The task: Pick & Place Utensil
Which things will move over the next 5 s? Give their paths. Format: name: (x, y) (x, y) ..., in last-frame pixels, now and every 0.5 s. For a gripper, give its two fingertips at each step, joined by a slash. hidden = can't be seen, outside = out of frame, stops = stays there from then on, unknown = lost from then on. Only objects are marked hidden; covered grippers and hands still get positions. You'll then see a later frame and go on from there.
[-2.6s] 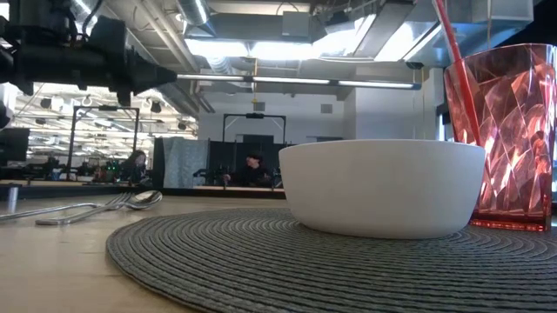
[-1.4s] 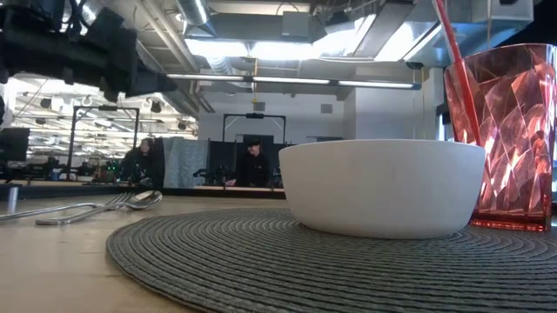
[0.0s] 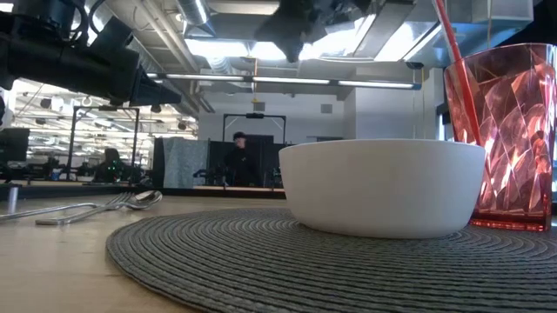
robot's left gripper: (182, 99)/(182, 99) (182, 97)/(182, 97) (182, 95)/(182, 95) (182, 95)/(182, 95) (182, 95)/(182, 95) (182, 95)/(182, 95) (182, 97)/(182, 97) (196, 81)/(197, 81) (174, 112)/(174, 112) (119, 186)/(120, 187) (65, 200)/(73, 199)
robot's right gripper: (261, 22)/(261, 23) (347, 42)/(347, 43) (412, 17)/(412, 17) (445, 22)/(445, 22) (459, 28)/(459, 28) (442, 65)/(441, 65) (444, 60)/(444, 60) stops

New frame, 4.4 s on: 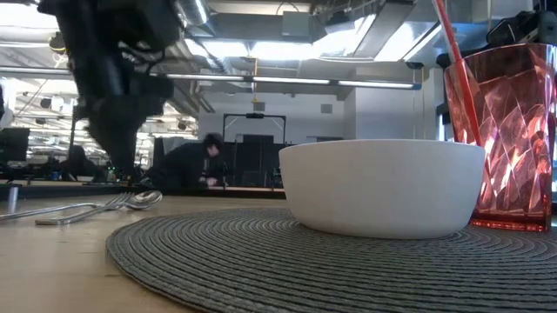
silver fork: (91, 210) (91, 210) (91, 210) (118, 167) (145, 123) (183, 97) (239, 96) (288, 102) (301, 132) (291, 141) (288, 147)
silver spoon: (87, 206) (87, 206) (87, 206) (106, 207) (124, 209) (136, 210) stops
red plastic utensil: (466, 96) (466, 96) (466, 96) (466, 96) (466, 96) (468, 96) (472, 96) (477, 96) (486, 96) stops
robot's left gripper: (131, 174)/(131, 175) (77, 195)/(83, 194) (70, 214)/(76, 216) (76, 226)/(76, 227) (108, 170)/(108, 170) (203, 64)/(203, 64) (274, 44)/(274, 44) (284, 111)/(284, 111) (306, 138)/(305, 139) (300, 149)/(300, 149) (300, 148)/(299, 148)
robot's right gripper: (445, 59)/(445, 59) (443, 60)/(442, 61) (443, 62)/(442, 63) (443, 63)/(442, 64) (443, 63)/(442, 64) (442, 64)/(441, 65) (441, 69)/(440, 70) (441, 72)/(440, 73) stops

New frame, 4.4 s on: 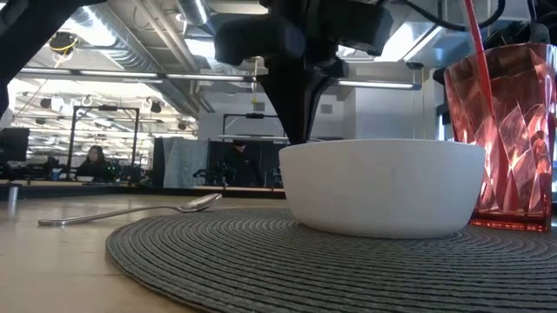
silver fork: (292, 140) (288, 145) (285, 151) (282, 156) (227, 189) (202, 203) stops
robot's left gripper: (302, 148)/(301, 148) (300, 148)/(299, 148) (301, 146)/(300, 147) (303, 146)/(298, 147) (294, 73)/(288, 72) outside outside (220, 73)/(220, 73) (218, 71)/(218, 71) (214, 60)/(214, 60) (219, 73)/(219, 73)

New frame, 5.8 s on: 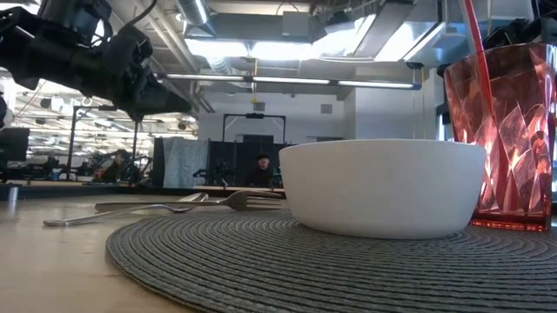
robot's left gripper: (192, 107)/(192, 107) (188, 117)/(189, 117) (185, 126)/(185, 126) (184, 128)/(184, 128) (181, 134)/(181, 133) (177, 135)/(177, 135) (183, 170)/(184, 169) (226, 184)/(231, 186) (213, 207)/(216, 210) (214, 205)/(215, 209) (217, 200)/(216, 203)

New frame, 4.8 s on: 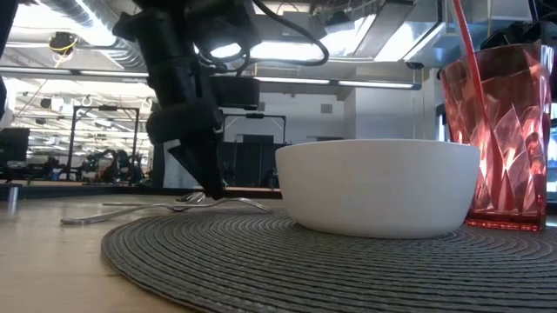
silver fork: (192, 204) (192, 204) (192, 204) (201, 205) (211, 204) (221, 185) (240, 116) (272, 92) (306, 125) (315, 149) (310, 159)
white bowl: (378, 187) (378, 187) (378, 187) (399, 188) (392, 187) (390, 187) (390, 187) (390, 187) (390, 187) (392, 187) (395, 187)
round gray woven placemat: (352, 256) (352, 256) (352, 256) (375, 257) (369, 258) stops
red faceted cup: (500, 137) (500, 137) (500, 137) (520, 137) (517, 136) stops
red plastic utensil: (480, 96) (480, 96) (480, 96) (495, 96) (490, 96) stops
robot's left gripper: (223, 195)/(222, 200) (216, 203)/(215, 206) (221, 203)/(220, 206) (228, 224)/(228, 228) (232, 212)/(232, 212) (238, 193)/(238, 193) (260, 123)/(260, 123) (280, 101)/(280, 101) (326, 135)/(326, 135) (332, 156)/(332, 156) (333, 156)/(333, 156)

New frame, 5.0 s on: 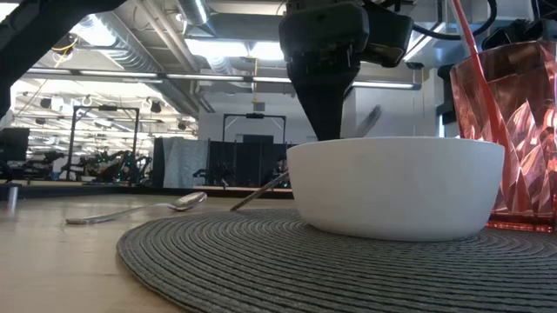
silver fork: (310, 159) (301, 163) (325, 145) (348, 126) (375, 112) (403, 127) (407, 155) (401, 174) (399, 175) stops
white bowl: (395, 187) (395, 187) (399, 187) (403, 188) (406, 188) (407, 187) (410, 187) stops
robot's left gripper: (333, 156)/(333, 156) (333, 156)/(334, 156) (335, 150)/(335, 150) (342, 127)/(342, 127) (403, 85)/(403, 85) (422, 125)/(422, 125) (425, 130)/(423, 133) (414, 94)/(407, 104) outside (226, 52)/(226, 52) (176, 26)/(176, 26)

